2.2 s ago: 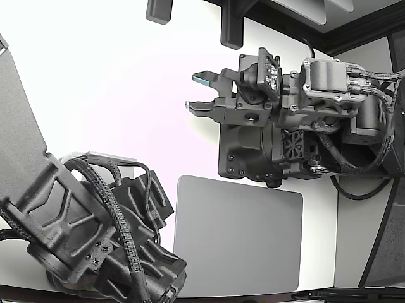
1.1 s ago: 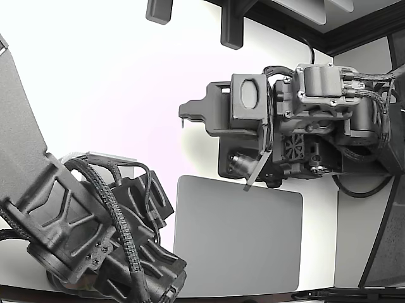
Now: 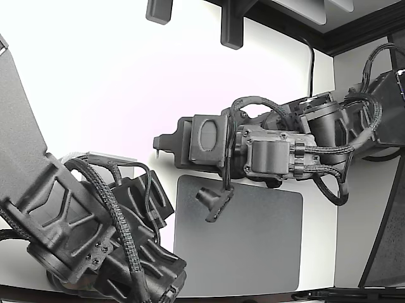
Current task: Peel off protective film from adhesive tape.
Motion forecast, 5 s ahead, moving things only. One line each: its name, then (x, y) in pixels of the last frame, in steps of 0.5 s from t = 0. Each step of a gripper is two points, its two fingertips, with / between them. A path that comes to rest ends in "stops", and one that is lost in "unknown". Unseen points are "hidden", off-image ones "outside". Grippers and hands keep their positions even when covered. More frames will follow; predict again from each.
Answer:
right gripper: (156, 144)/(154, 143) (147, 145)/(146, 143) (147, 151)/(145, 149) (145, 151)/(143, 150) (143, 152)/(141, 150) stops

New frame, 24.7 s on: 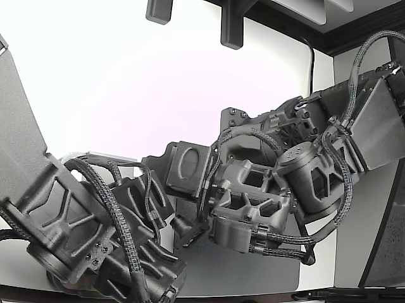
right gripper: (143, 164)/(141, 162) (144, 165)/(142, 163) (145, 165)/(143, 163) (145, 165)/(143, 163) (144, 164)/(142, 162) (146, 163)/(144, 161) (150, 162)/(148, 160) (157, 157)/(155, 152) (177, 139)/(180, 122) (186, 126)/(190, 102) (187, 116)/(190, 89)

